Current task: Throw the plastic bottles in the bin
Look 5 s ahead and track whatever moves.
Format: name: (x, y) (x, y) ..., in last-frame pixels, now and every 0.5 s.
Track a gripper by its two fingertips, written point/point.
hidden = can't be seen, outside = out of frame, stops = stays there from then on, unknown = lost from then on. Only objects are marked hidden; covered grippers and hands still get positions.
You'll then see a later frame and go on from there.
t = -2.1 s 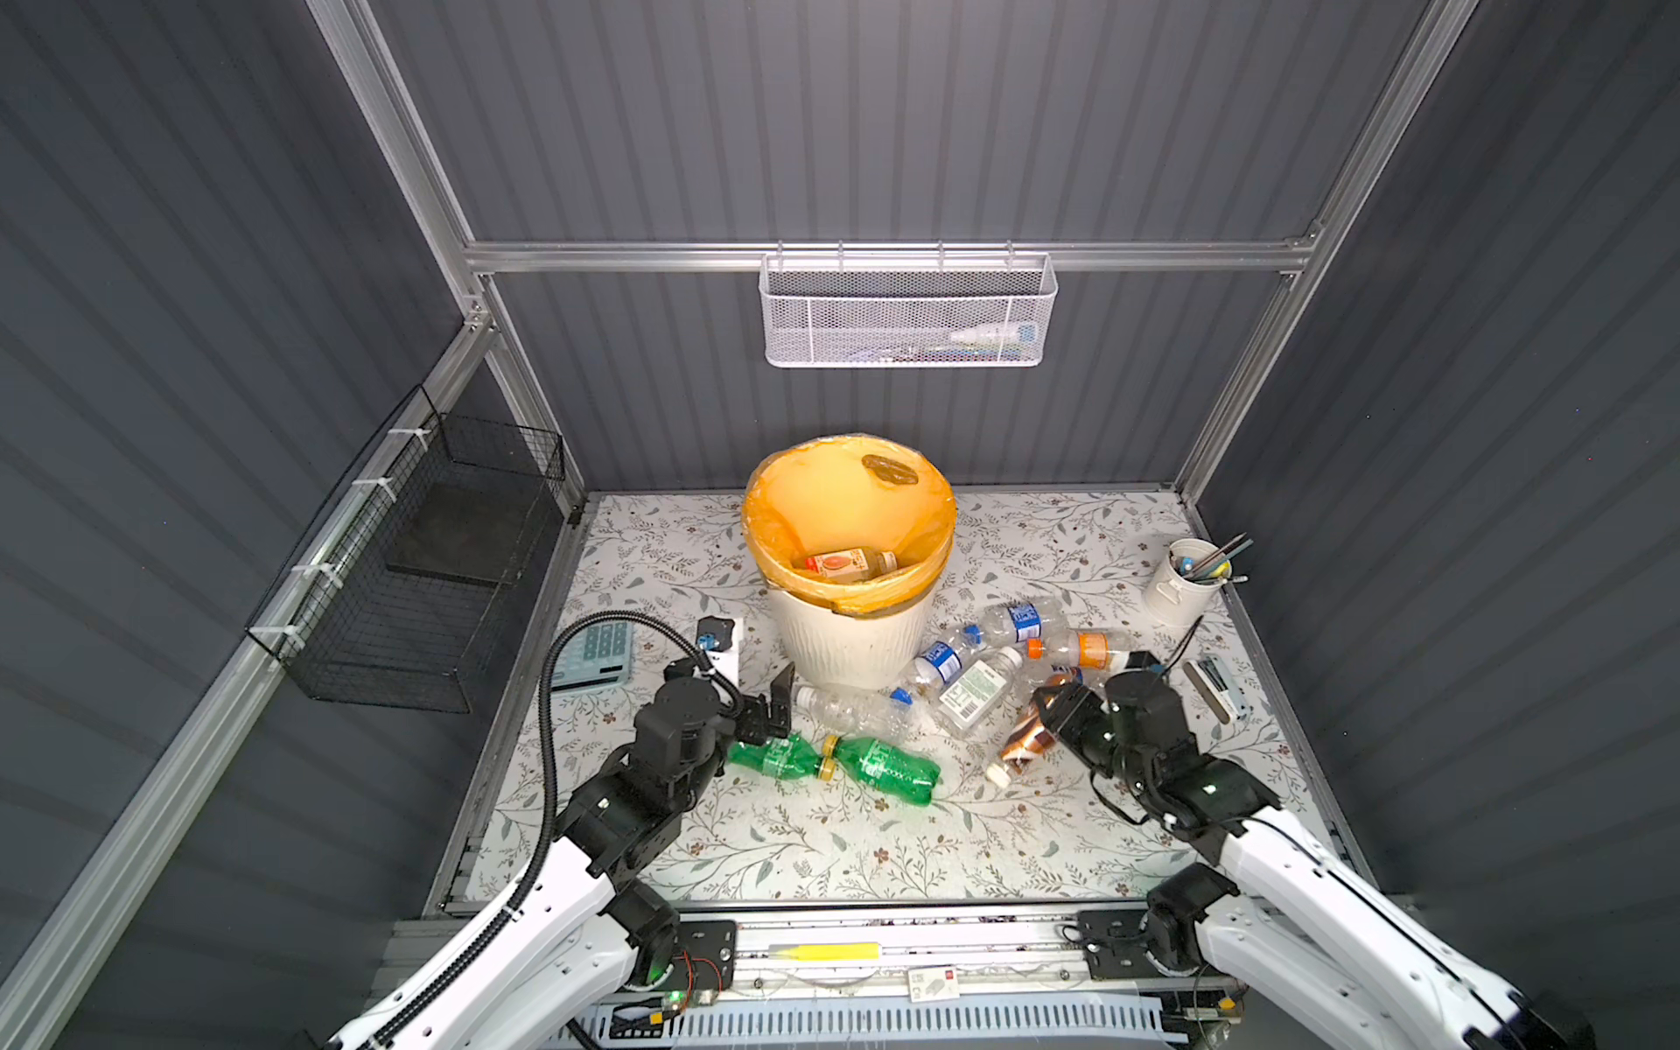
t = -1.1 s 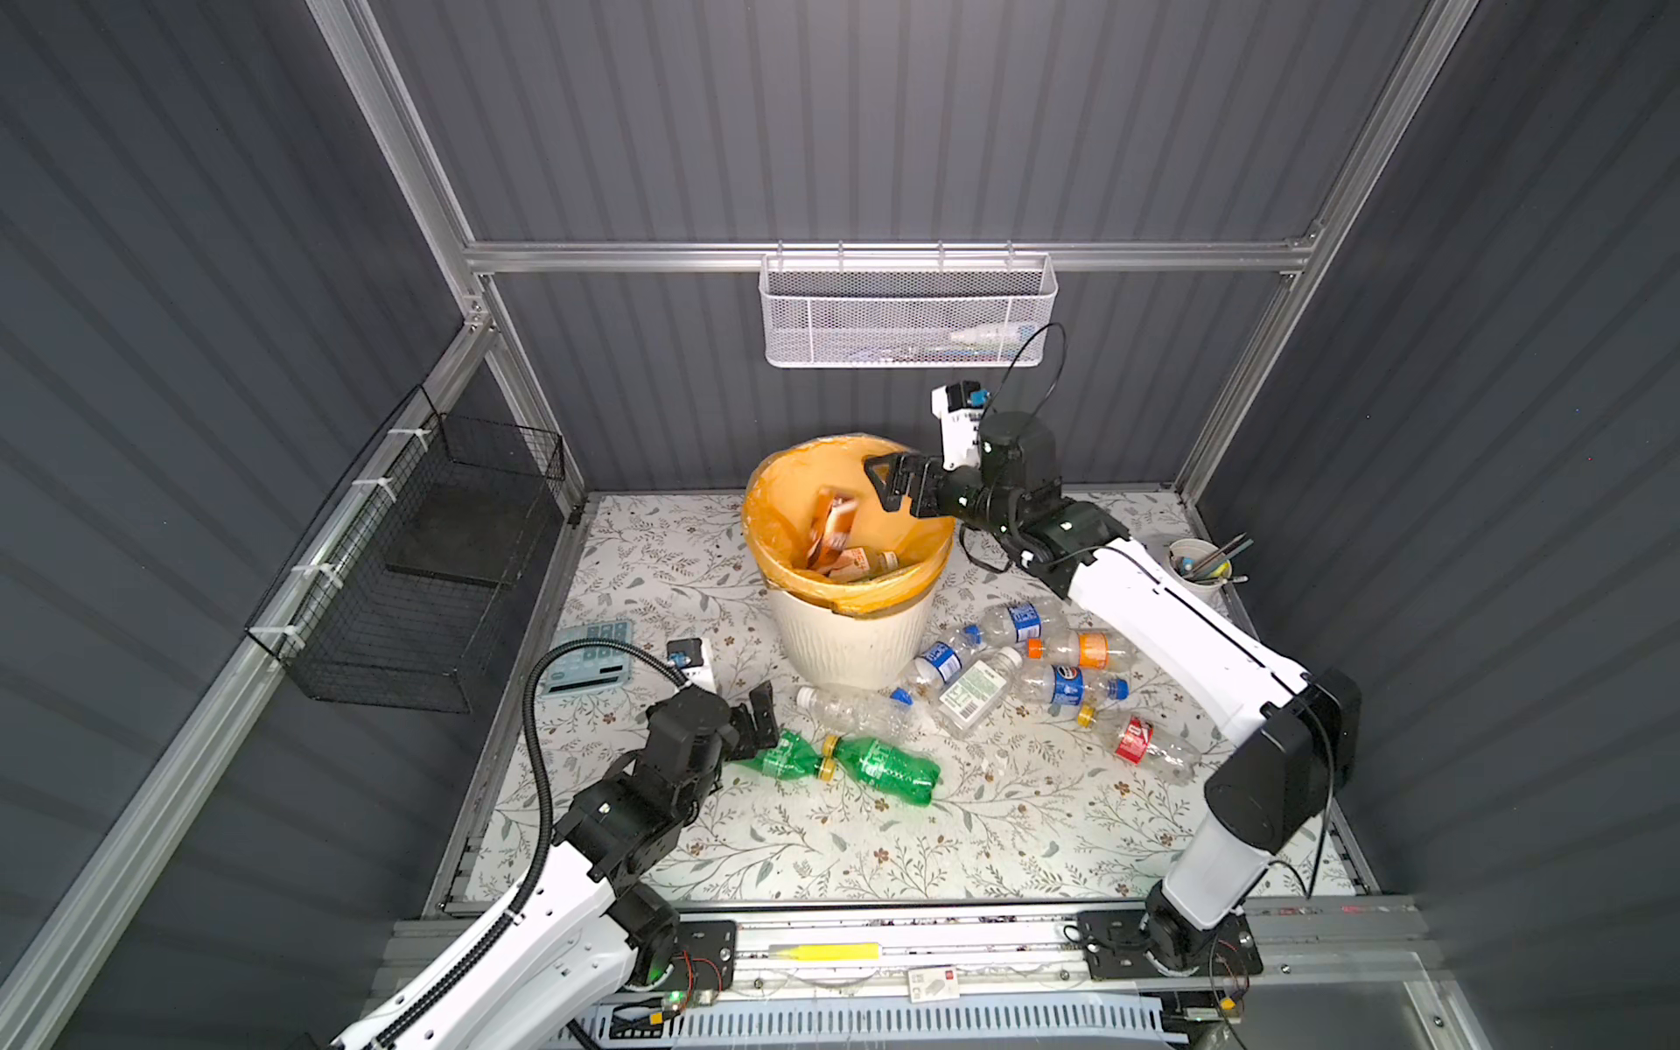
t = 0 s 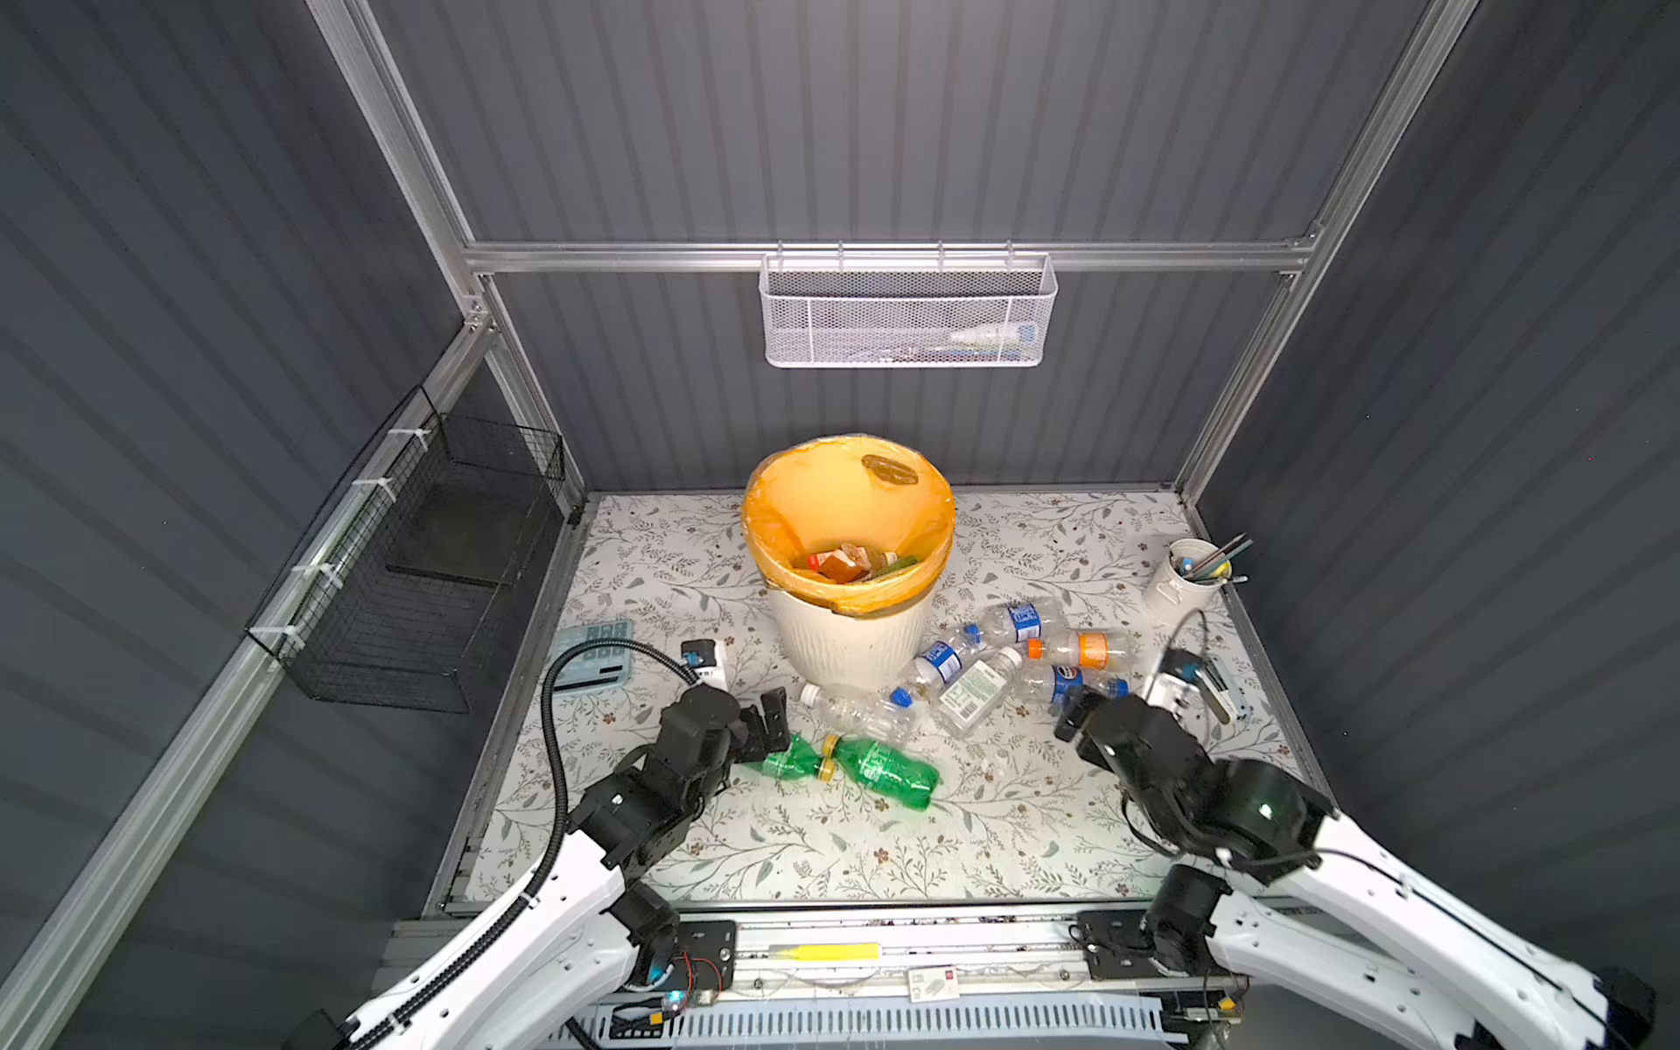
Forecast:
red label bottle with yellow cap: hidden (1137, 740) (1137, 740) (1137, 742) (1139, 749) (1139, 751) (1142, 753) (1151, 744) (1232, 621) (1150, 463) (857, 467)
robot's left gripper: (715, 700)/(783, 693) (731, 702)/(797, 697) (744, 699)/(810, 696) (742, 697)/(808, 695) (735, 698)/(802, 697) (733, 699)/(801, 698) (733, 701)/(801, 698) (733, 701)/(801, 699) (714, 703)/(784, 698) (697, 723)/(767, 710) (681, 738)/(751, 721)
robot's right gripper: (1068, 689)/(1133, 720) (1154, 733)/(1191, 790) (1136, 719)/(1164, 780) (1147, 708)/(1170, 771) (1155, 726)/(1173, 765) (1179, 691)/(1202, 723) (1147, 718)/(1191, 772) (1142, 721)/(1170, 754) (1210, 615)/(1238, 641) (1176, 404)/(1191, 417) (883, 474)/(939, 472)

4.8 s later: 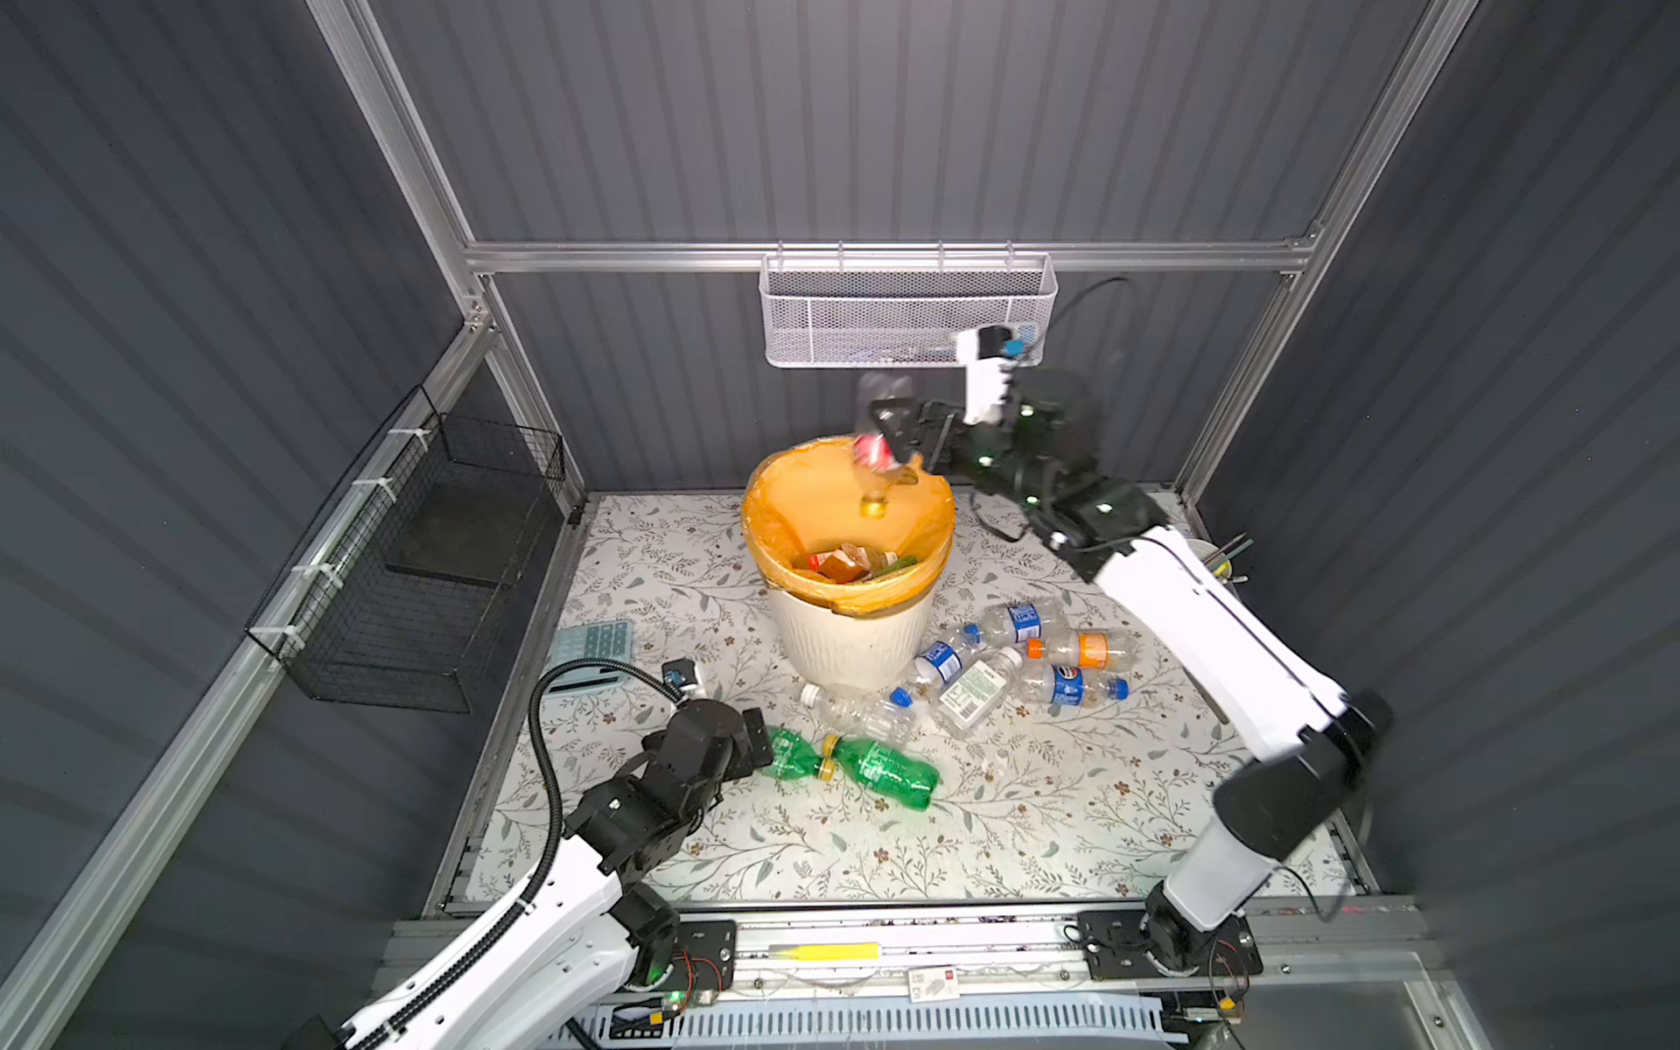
red label bottle with yellow cap: (879, 441) (824, 505) (798, 535) stops
green bottle: (780, 756) (780, 756) (780, 756) (780, 756) (780, 756) (775, 756) (757, 754) (751, 751) (752, 751) (753, 724) (728, 635)
robot's left gripper: (690, 730)/(759, 714) (682, 740)/(751, 717) (706, 773)/(763, 731) (727, 777)/(780, 729) (739, 773)/(789, 723) (740, 777)/(786, 729) (725, 753)/(761, 723) (710, 732)/(771, 702) (719, 749)/(779, 717) (738, 742)/(774, 723) (707, 598)/(749, 582)
robot's right gripper: (876, 411)/(923, 416) (1033, 448)/(1094, 444) (1063, 635)/(1126, 641) (1099, 662)/(1165, 680) (1101, 665)/(1165, 687) (1105, 671)/(1168, 695) (1107, 676)/(1169, 701) (1112, 672)/(1174, 699) (1108, 674)/(1168, 701) (1110, 675)/(1172, 703) (1121, 670)/(1184, 699)

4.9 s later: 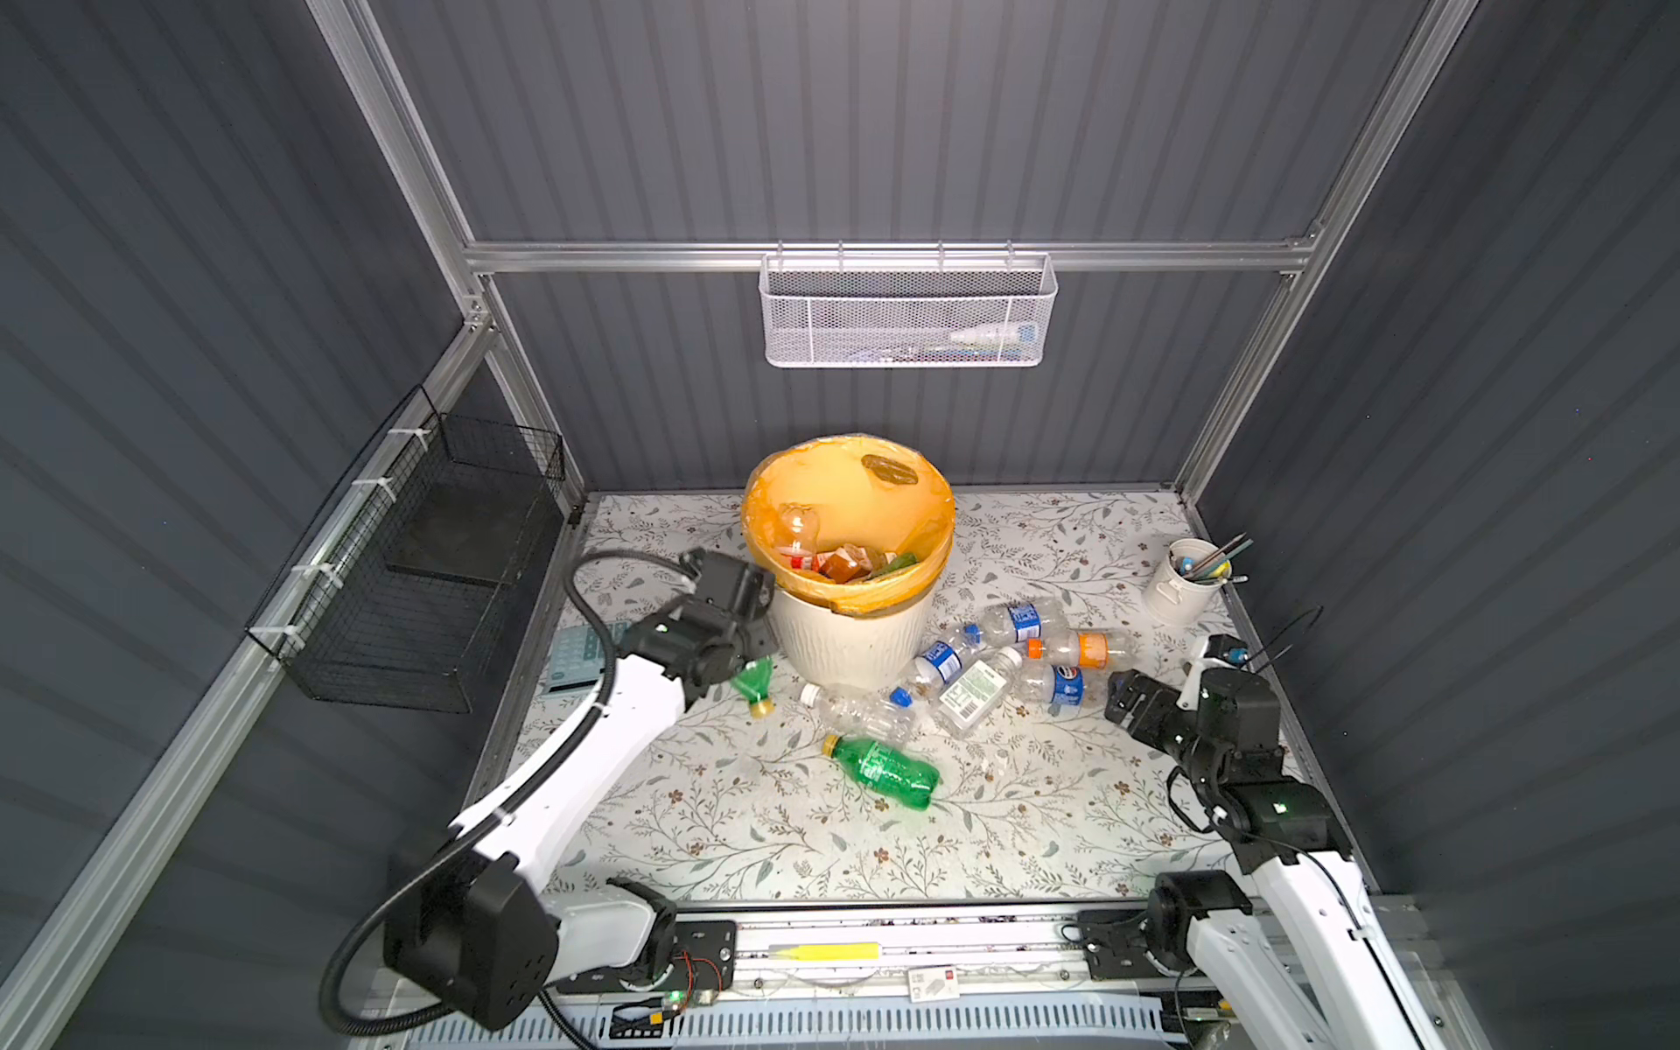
green bottle: (748, 667) (599, 428) (906, 538) (898, 559) stops
green bottle: (882, 769) (882, 769) (882, 769) (882, 769) (882, 769) (882, 769) (884, 775) (888, 787) (917, 676) (1117, 474) (935, 519)
robot's left gripper: (719, 643)/(759, 626) (595, 409)/(653, 398) (791, 492)/(865, 502) (706, 509)/(789, 515) (652, 598)/(734, 587) (628, 675)/(698, 648) (636, 694)/(705, 666) (636, 696)/(704, 668) (635, 697)/(703, 669) (649, 706)/(715, 678) (665, 708)/(727, 677)
robot's right gripper: (1116, 675)/(1179, 703) (1153, 646)/(1220, 677) (1141, 644)/(1207, 671) (1135, 661)/(1197, 697) (1023, 694)/(1083, 708) (868, 745)/(927, 711) (836, 786)/(876, 742) (853, 803)/(879, 769) (856, 720)/(883, 692) (1112, 466)/(1166, 448) (830, 480)/(895, 453)

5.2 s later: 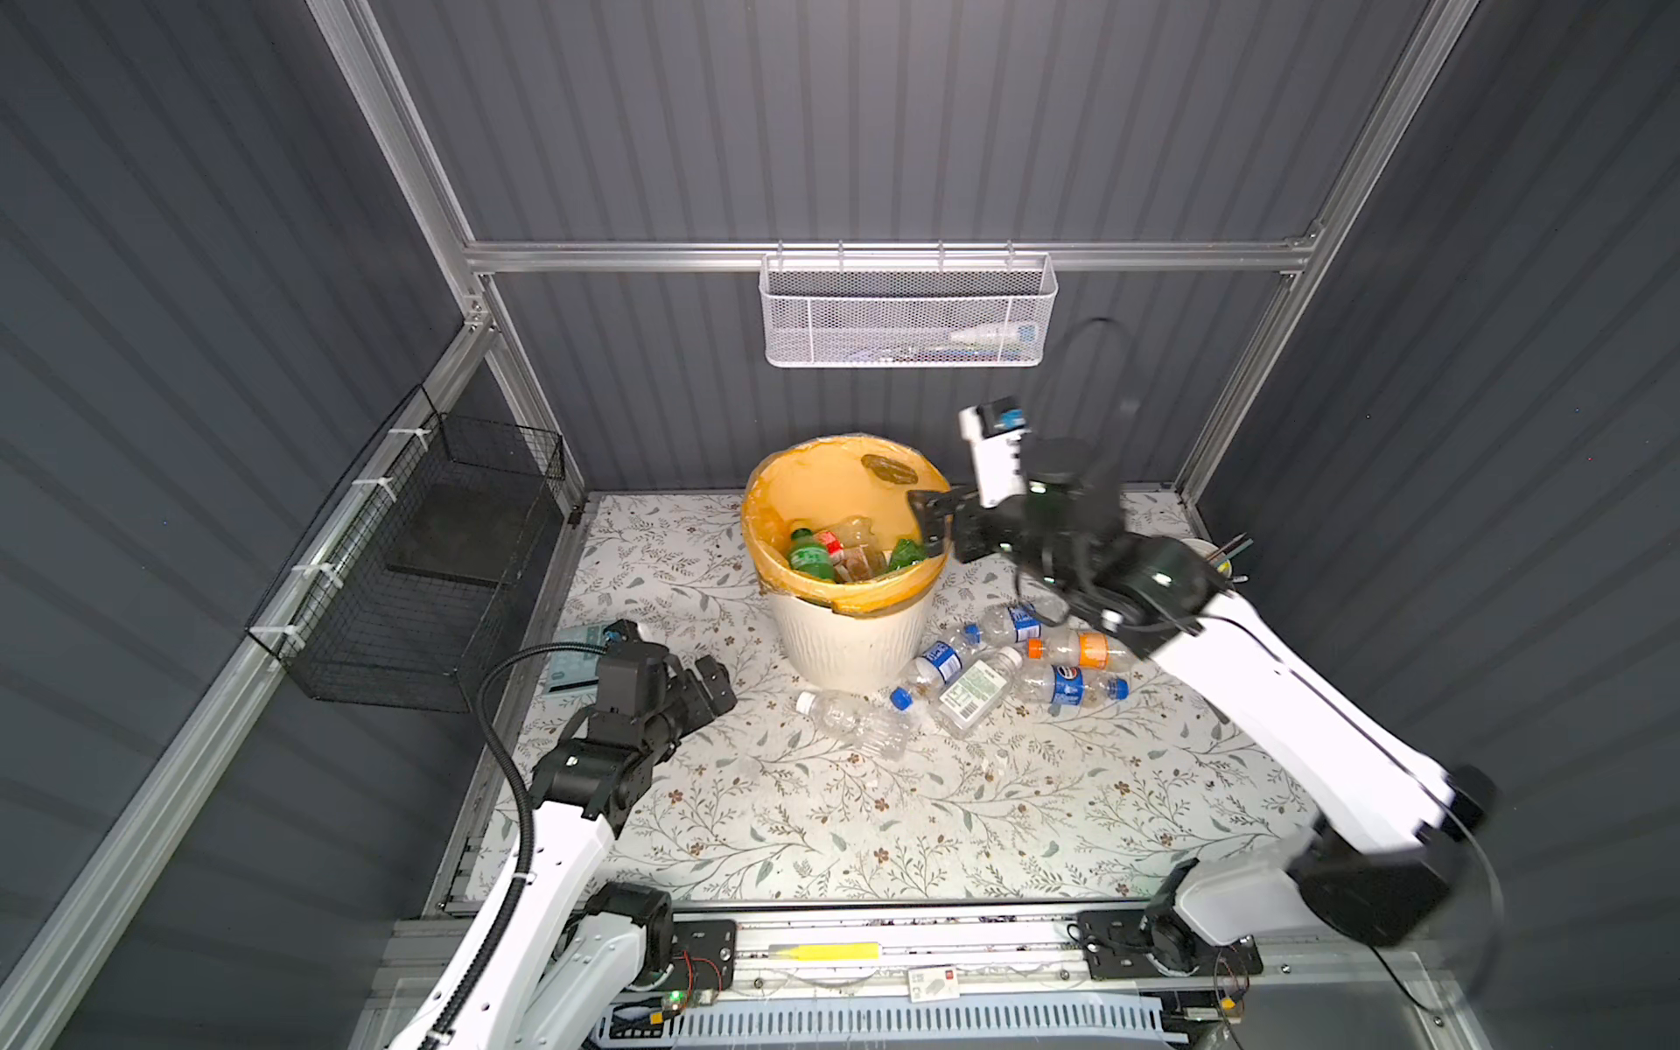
clear bottle with white cap: (856, 719) (856, 719) (856, 720) (853, 724) (847, 725) (806, 686) (742, 530) (753, 446) (882, 517) stops
robot's left gripper: (661, 704)/(723, 671) (693, 724)/(747, 685) (790, 757)/(846, 721) (822, 745)/(871, 703) (836, 751)/(865, 717) (810, 724)/(837, 699) (630, 536)/(674, 523) (845, 488)/(921, 499) (732, 473)/(819, 474) (693, 585)/(777, 584) (649, 623)/(734, 614)
robot's right gripper: (911, 496)/(983, 474) (1055, 609)/(1127, 615) (1085, 679)/(1149, 699) (1083, 678)/(1145, 698) (1085, 679)/(1146, 699) (1077, 684)/(1136, 704) (1079, 656)/(1136, 676) (1074, 648)/(1130, 668) (1096, 659)/(1154, 687) (1076, 670)/(1125, 712) (1060, 669)/(1102, 715)

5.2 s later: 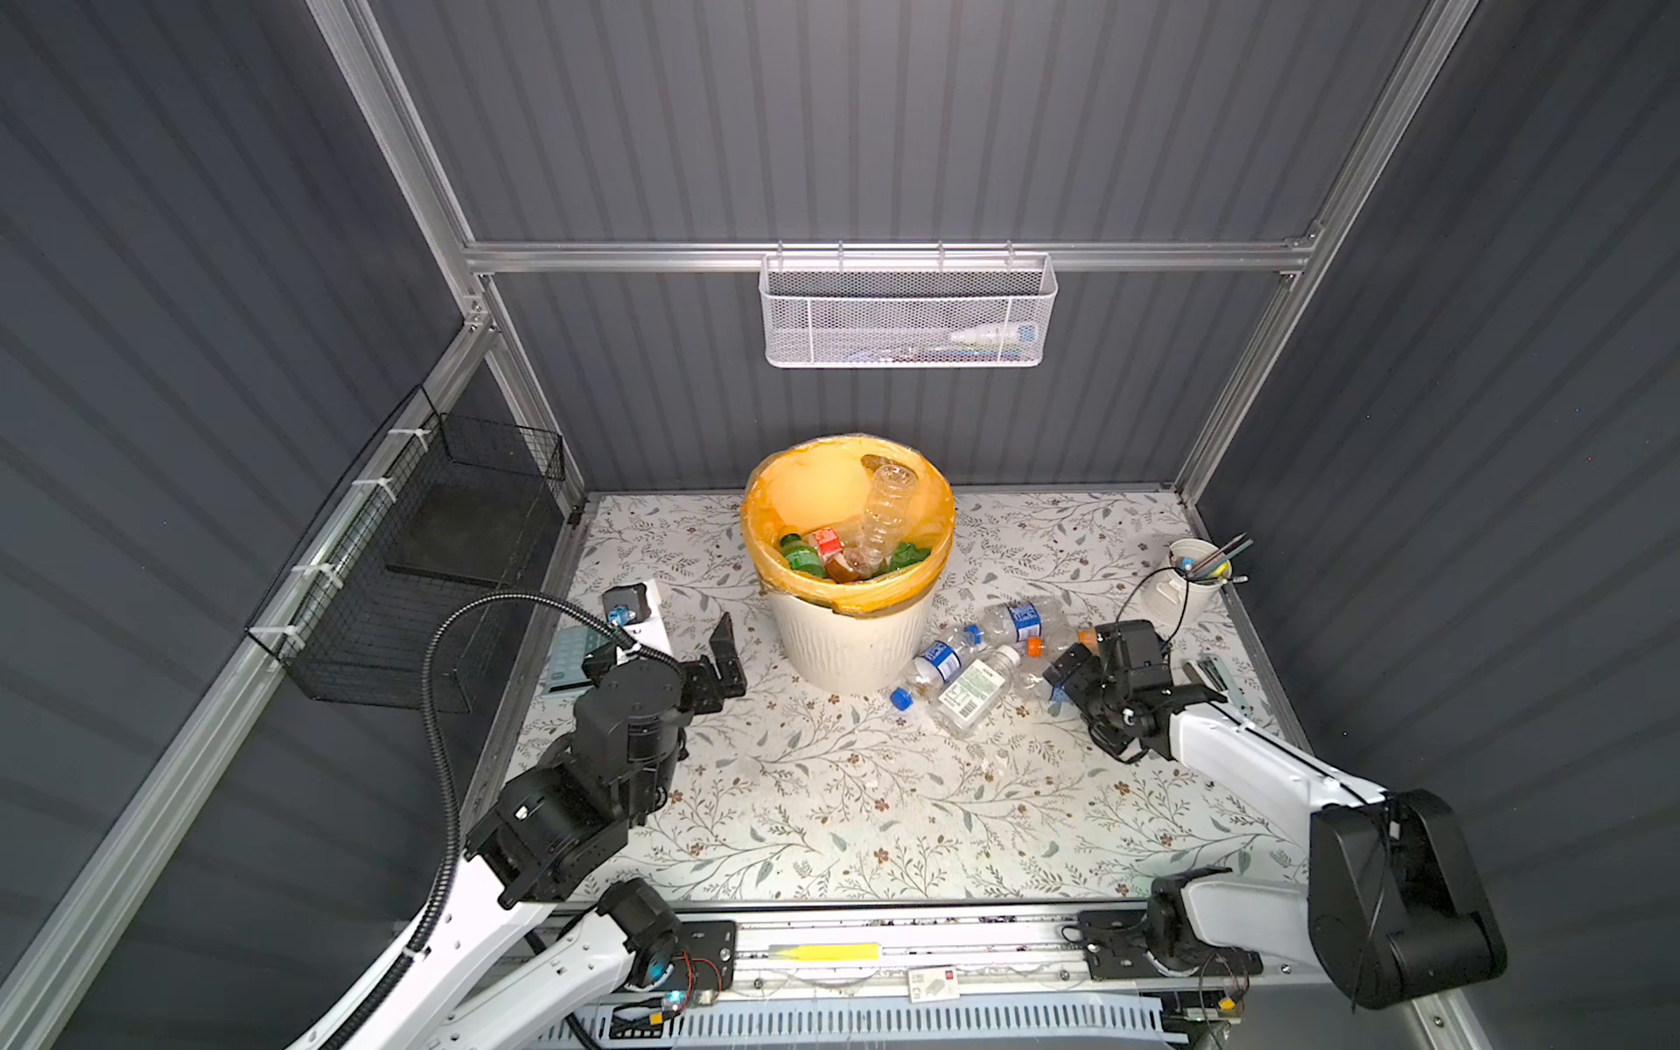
blue label bottle: (1074, 685) (1079, 690) (1092, 688) (1241, 523) (963, 486) (815, 517) (835, 530) stops
robot's left gripper: (643, 629)/(729, 619) (632, 637)/(718, 625) (636, 641)/(721, 627) (652, 657)/(734, 640) (670, 670)/(747, 653) (683, 669)/(761, 658) (697, 665)/(774, 659) stops
robot's right gripper: (1056, 666)/(1098, 712) (1056, 675)/(1093, 711) (1070, 690)/(1095, 713) (1208, 524)/(1239, 543) (884, 414)/(934, 418) (996, 459)/(1064, 466) (1065, 638)/(1123, 671) (1086, 628)/(1128, 674) (1075, 611)/(1112, 657) (1076, 627)/(1102, 656) (1084, 627)/(1105, 650)

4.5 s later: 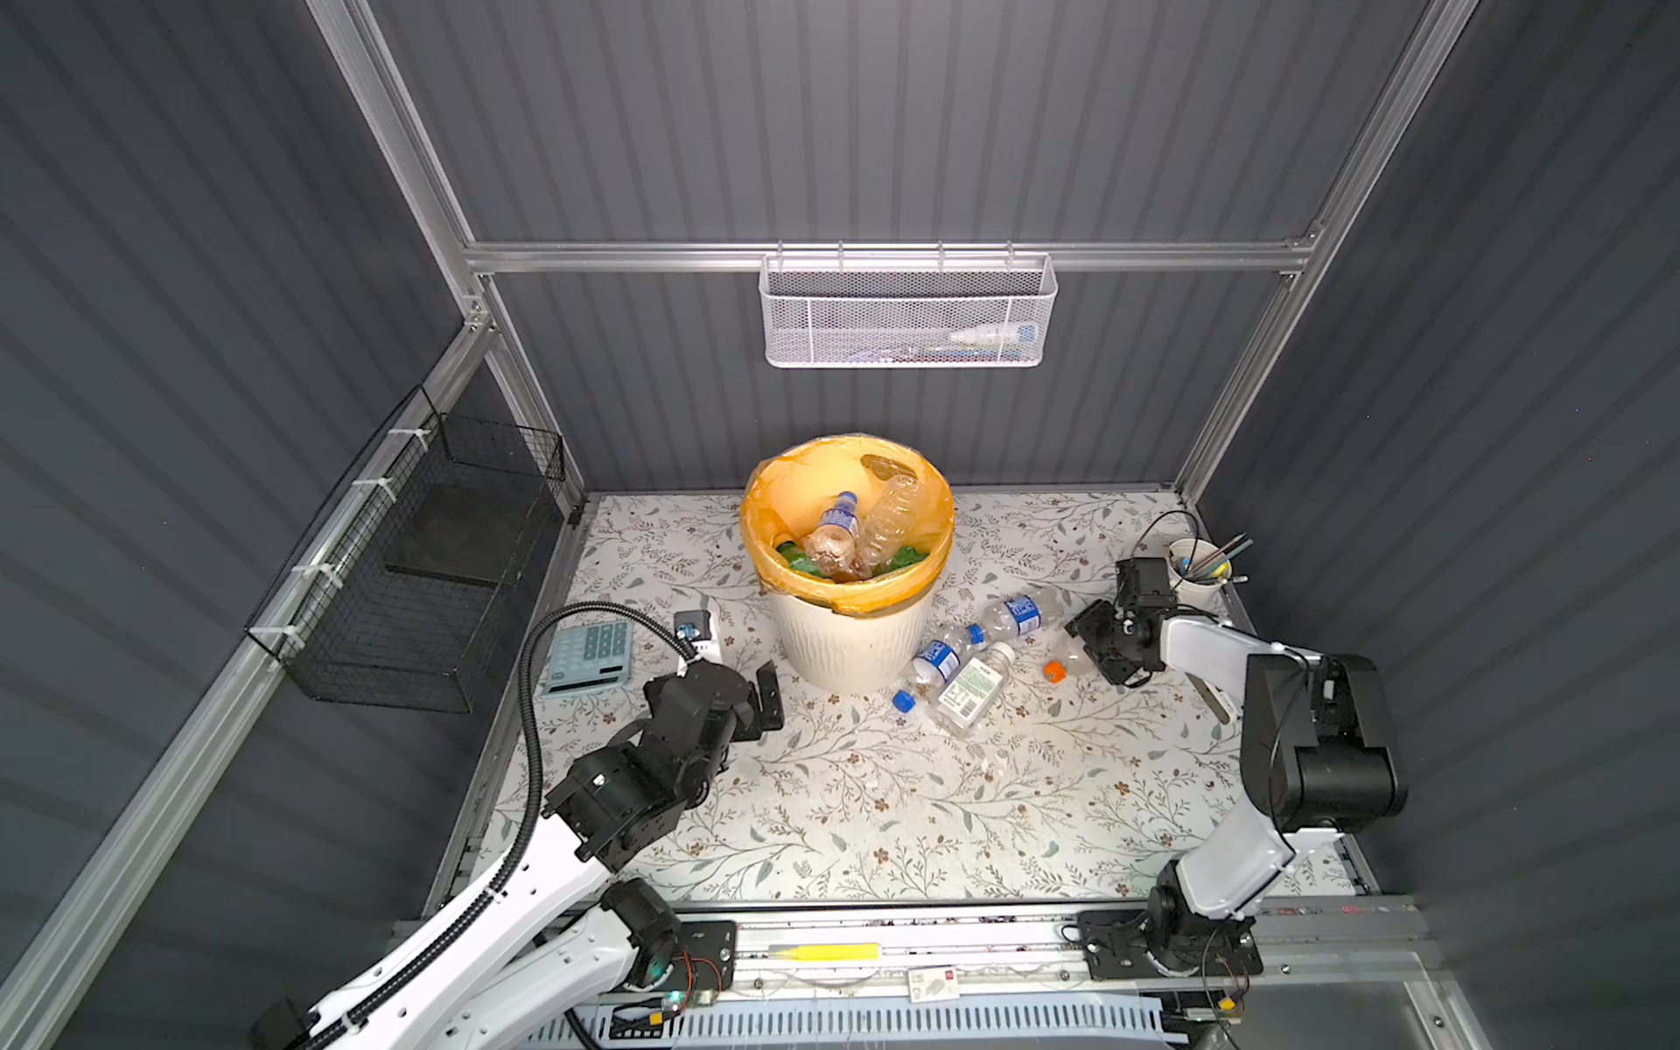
orange label bottle: (1089, 643) (1102, 641) (1151, 563) (1222, 447) (883, 486) (822, 492) stops
clear bottle with white and green label: (974, 690) (974, 690) (974, 690) (974, 690) (974, 690) (974, 690) (974, 690) (971, 693) (1002, 706) (1023, 714) (1028, 714)
robot's right gripper: (1076, 627)/(1102, 656) (1084, 627)/(1105, 650) (1126, 554)/(1147, 574) (1223, 445)/(1241, 463) (850, 452)/(903, 458) (1022, 456)/(1081, 467) (1002, 646)/(1056, 675) (968, 669)/(1022, 697) (997, 690)/(1041, 710) (1032, 691)/(1090, 720) (1005, 699)/(1061, 719)

